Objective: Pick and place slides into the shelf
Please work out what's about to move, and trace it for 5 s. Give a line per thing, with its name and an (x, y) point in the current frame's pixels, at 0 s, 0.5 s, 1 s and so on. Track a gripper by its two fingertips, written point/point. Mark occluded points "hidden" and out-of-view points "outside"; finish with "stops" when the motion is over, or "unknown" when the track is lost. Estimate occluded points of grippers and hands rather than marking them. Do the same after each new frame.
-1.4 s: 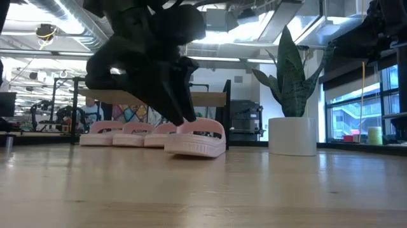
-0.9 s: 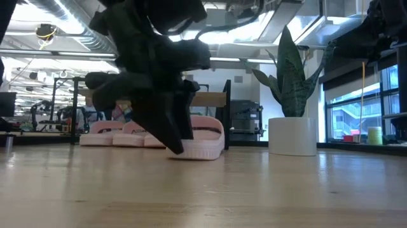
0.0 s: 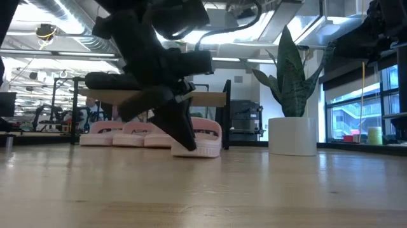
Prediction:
pink slide sandal: (197, 138) (199, 138) (201, 137) (203, 137) stops
robot's left gripper: (193, 148)/(192, 148) (202, 144)/(202, 144) (203, 143)/(203, 143) (202, 142)/(202, 142) (205, 138)/(204, 138) (204, 138)/(204, 139) (204, 136)/(204, 139) (205, 127)/(205, 134) (215, 122)/(215, 126) (206, 134)/(210, 137) (207, 139)/(211, 142)

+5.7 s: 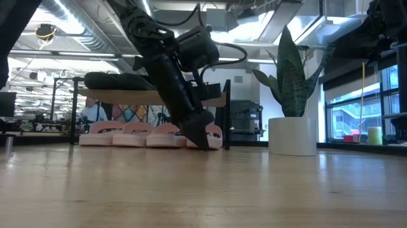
robot's left gripper: (203, 145)/(207, 149) (186, 118)/(188, 119) (174, 18)/(177, 10) (127, 27)/(129, 19) (104, 29)/(105, 21) (94, 38)/(98, 34) (94, 40)/(98, 35) (92, 44)/(97, 40) (90, 49)/(95, 46) (87, 54)/(94, 53) (71, 52)/(80, 53)
robot's right gripper: (334, 42)/(333, 53) (334, 43)/(333, 53) (334, 40)/(332, 50) (337, 36)/(333, 48) (332, 42)/(334, 51) (333, 51)/(342, 57) (326, 62)/(337, 66) (331, 74)/(343, 78) (332, 83)/(345, 85) stops

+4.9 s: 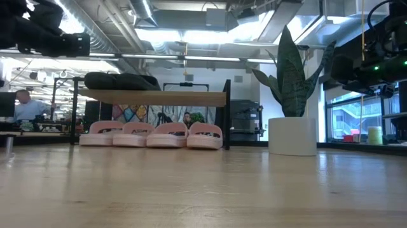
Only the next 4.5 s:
robot's left gripper: (75, 52)/(83, 52) (68, 61)/(77, 62) (58, 67)/(68, 68) (50, 56)/(60, 57) (45, 64)/(56, 65) (45, 68)/(55, 71) stops

